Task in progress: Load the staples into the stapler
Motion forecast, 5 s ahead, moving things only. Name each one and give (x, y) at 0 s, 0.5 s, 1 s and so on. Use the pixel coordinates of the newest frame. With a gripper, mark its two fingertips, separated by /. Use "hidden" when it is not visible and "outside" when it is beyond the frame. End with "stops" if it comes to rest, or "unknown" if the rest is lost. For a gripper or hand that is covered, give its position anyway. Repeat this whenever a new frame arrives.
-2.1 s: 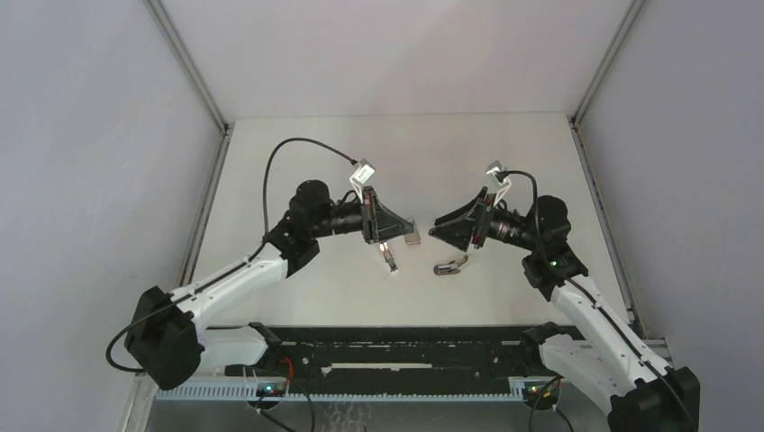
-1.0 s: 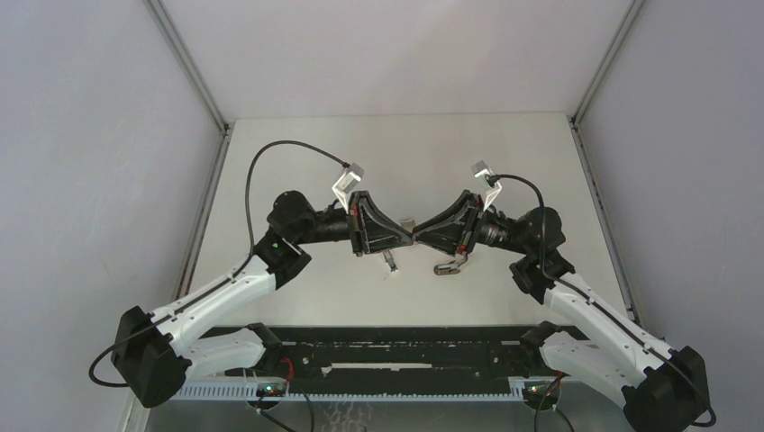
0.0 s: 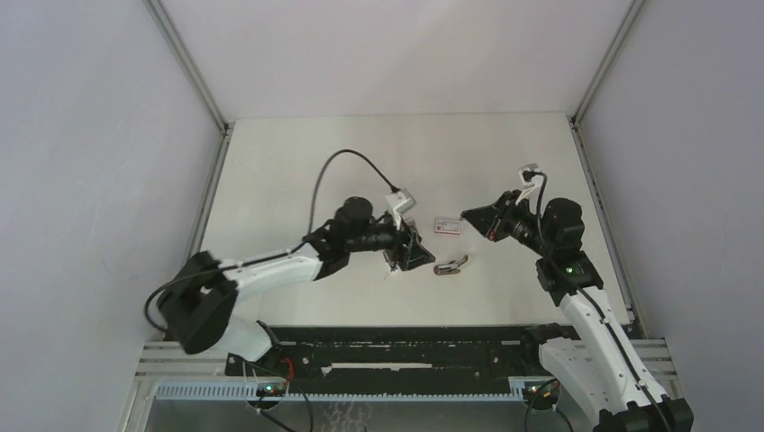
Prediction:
beige and black stapler: (450, 266) (450, 266) (450, 266) (447, 264) (426, 252) (409, 258) stops
small strip of staples: (461, 217) (480, 227) (486, 229) (487, 229) (486, 230) (480, 234) hidden hidden hidden hidden hidden
robot's left gripper: (423, 241)/(435, 258) (459, 247)/(470, 269) (469, 248)/(478, 265) (471, 256)/(473, 260) (434, 228)/(439, 230) (406, 239)/(412, 238) (400, 240)/(417, 237) (385, 211)/(416, 206) (310, 221)/(339, 213) (288, 222)/(320, 215) (287, 221)/(319, 214)
robot's right gripper: (463, 212)/(464, 212) (487, 223)/(489, 223) (489, 225)/(492, 225) (490, 225)/(493, 225) (490, 225)/(493, 225) (482, 229)/(484, 229) (473, 233)/(476, 233) (462, 239)/(465, 239) (418, 254)/(420, 254) (404, 257)/(406, 257) (409, 259)/(412, 259)

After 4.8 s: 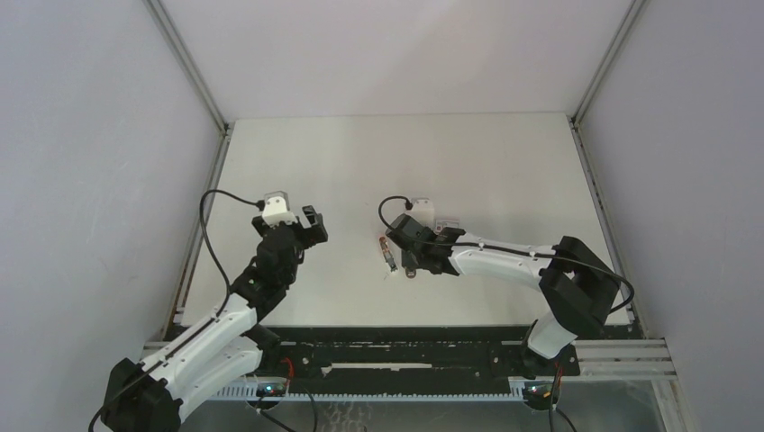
robot's left gripper: (286, 221)/(318, 214) (286, 221)/(319, 214) (286, 221)/(318, 214) (287, 221)/(319, 214) (287, 221)/(319, 214) (287, 221)/(319, 214) (286, 221)/(319, 214) (313, 217)/(344, 218) (348, 228)/(373, 237) (349, 229)/(373, 238) (357, 233)/(379, 243)

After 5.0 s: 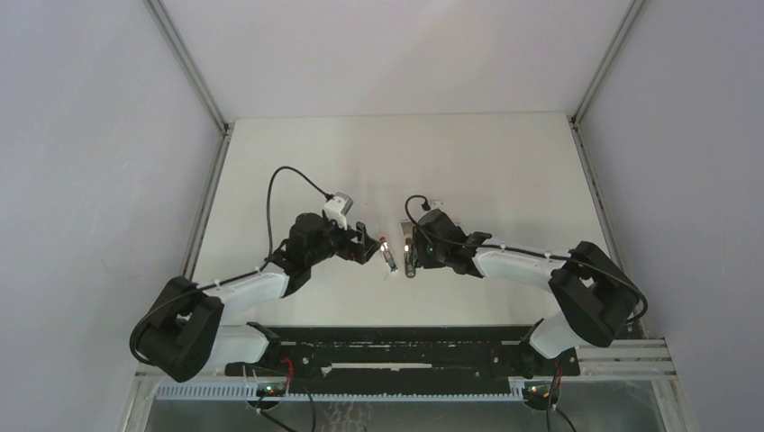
pink stapler: (388, 255) (388, 255) (389, 257) (378, 257) hidden hidden hidden hidden hidden hidden (374, 267)
robot's left gripper: (358, 233)/(380, 243) (380, 231)/(392, 237) (387, 237)/(392, 240) (372, 238)/(377, 241) (365, 248)/(370, 251) (366, 252)/(374, 256) (362, 249)/(384, 263) (366, 245)/(389, 256) (375, 257)/(395, 266) (370, 274)/(391, 285) (356, 276)/(376, 285)
robot's right gripper: (411, 259)/(422, 258) (421, 247)/(432, 247) (430, 247)/(440, 247) (428, 249)/(439, 249) (418, 254)/(428, 253) (418, 253)/(428, 253) (422, 250)/(432, 250) (430, 247)/(442, 246) (434, 249)/(446, 249) stops

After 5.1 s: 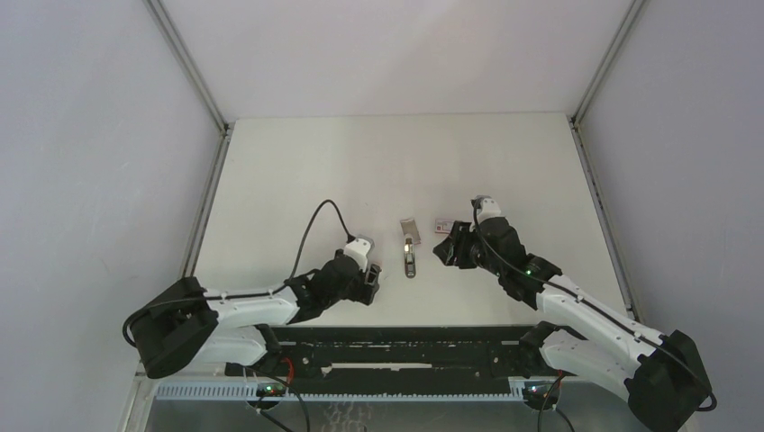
pink stapler: (374, 267) (376, 270) (381, 265) (386, 261) (388, 265) (387, 257) (382, 246) hidden hidden hidden hidden
robot's left gripper: (357, 276)/(378, 286) (371, 282)/(372, 282) (379, 264)/(385, 268) (384, 266)/(390, 271) (385, 268)/(391, 272) (386, 265)/(392, 269) (329, 227)/(337, 227) (275, 243)/(282, 240) (267, 246)/(291, 232) (356, 220)/(379, 228) (407, 228)/(419, 240)
robot's right gripper: (436, 249)/(449, 249) (433, 249)/(450, 249) (408, 254)/(423, 255) (389, 263)/(404, 265) (387, 256)/(390, 257) (387, 249)/(403, 252) (424, 229)/(449, 229) (431, 235)/(457, 235) (434, 237)/(460, 237) (449, 238)/(474, 236) (449, 243)/(471, 238)

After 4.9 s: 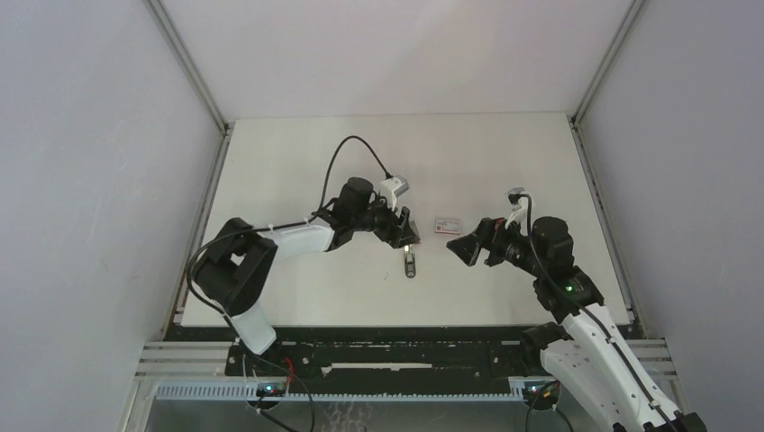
beige and black stapler: (409, 258) (410, 258) (404, 255) (371, 243) (352, 240) hidden hidden (359, 249) (359, 249) hidden hidden
robot's left gripper: (405, 227)/(419, 239) (412, 237)/(418, 243) (410, 236)/(413, 239) (358, 225)/(363, 226) (342, 230)/(347, 229) (348, 236)/(353, 236) (357, 241)/(366, 243) (354, 228)/(378, 235) (358, 238)/(379, 243) (359, 253)/(379, 258) (362, 261)/(382, 269)

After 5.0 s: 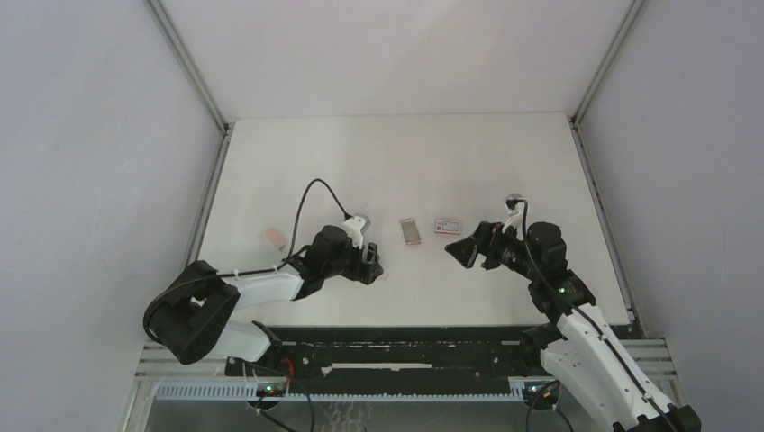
beige and black stapler: hidden hidden (392, 261) (403, 272) (404, 273) (401, 265) hidden hidden hidden hidden (292, 228)
robot's left gripper: (362, 261)/(381, 269) (359, 266)/(368, 270) (385, 263)/(388, 265) (396, 272)/(401, 276) (400, 268)/(405, 273) (398, 264)/(404, 269) (325, 235)/(332, 235) (290, 240)/(296, 238) (286, 240)/(304, 232) (263, 209)/(287, 196) (217, 244)/(241, 223)
robot's right gripper: (448, 246)/(468, 243) (448, 245)/(469, 243) (419, 257)/(442, 256) (406, 254)/(428, 257) (406, 257)/(408, 258) (403, 249)/(421, 251) (440, 227)/(464, 230) (444, 233)/(469, 235) (445, 233)/(470, 235) (474, 213)/(501, 219) (524, 222)/(552, 237)

